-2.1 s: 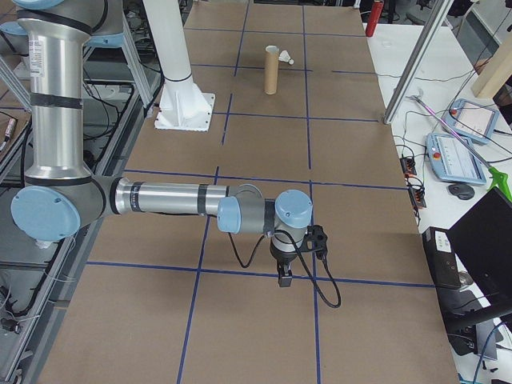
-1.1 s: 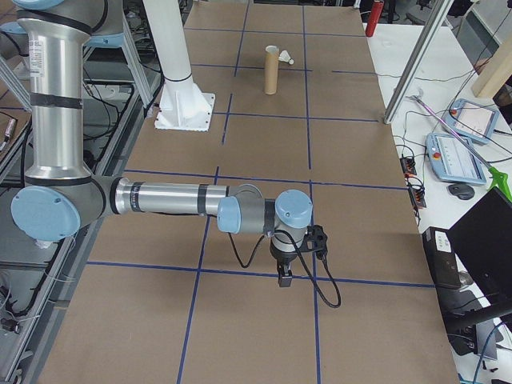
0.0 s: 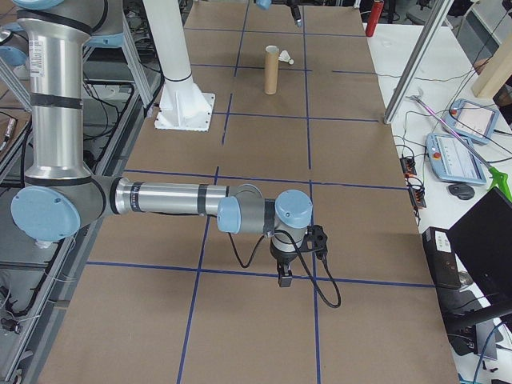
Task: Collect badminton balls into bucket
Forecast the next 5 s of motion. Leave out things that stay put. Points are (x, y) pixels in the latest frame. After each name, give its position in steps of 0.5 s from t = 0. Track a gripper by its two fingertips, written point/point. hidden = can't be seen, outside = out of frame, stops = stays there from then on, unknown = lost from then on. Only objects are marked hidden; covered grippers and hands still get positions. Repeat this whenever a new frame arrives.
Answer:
white badminton shuttlecock: (286, 58) (286, 58) (286, 58) (286, 58) (285, 58) (285, 58) (285, 58) (290, 48) (295, 37) (302, 28) (294, 30)
left black gripper: (298, 26)/(301, 25) (289, 36)/(295, 33) (280, 46)/(290, 42) (279, 52)/(289, 48) (280, 53)/(287, 50) (280, 53)/(286, 51) (281, 54)/(284, 53) (287, 42)/(290, 42) (294, 31)/(296, 30) (301, 23)/(303, 22) (293, 26)/(294, 25)

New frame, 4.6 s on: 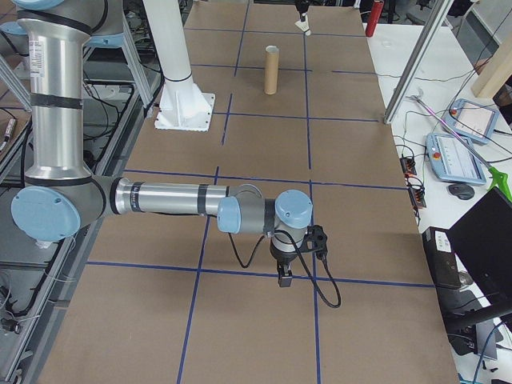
white badminton shuttlecock: (303, 26) (292, 31) (281, 35) (271, 40) (272, 51) stops
left black gripper: (302, 22)/(304, 21) (291, 27)/(293, 26) (281, 32)/(282, 31) (271, 37)/(272, 35) (270, 39)/(272, 35) (282, 36)/(283, 33) outside outside outside outside outside

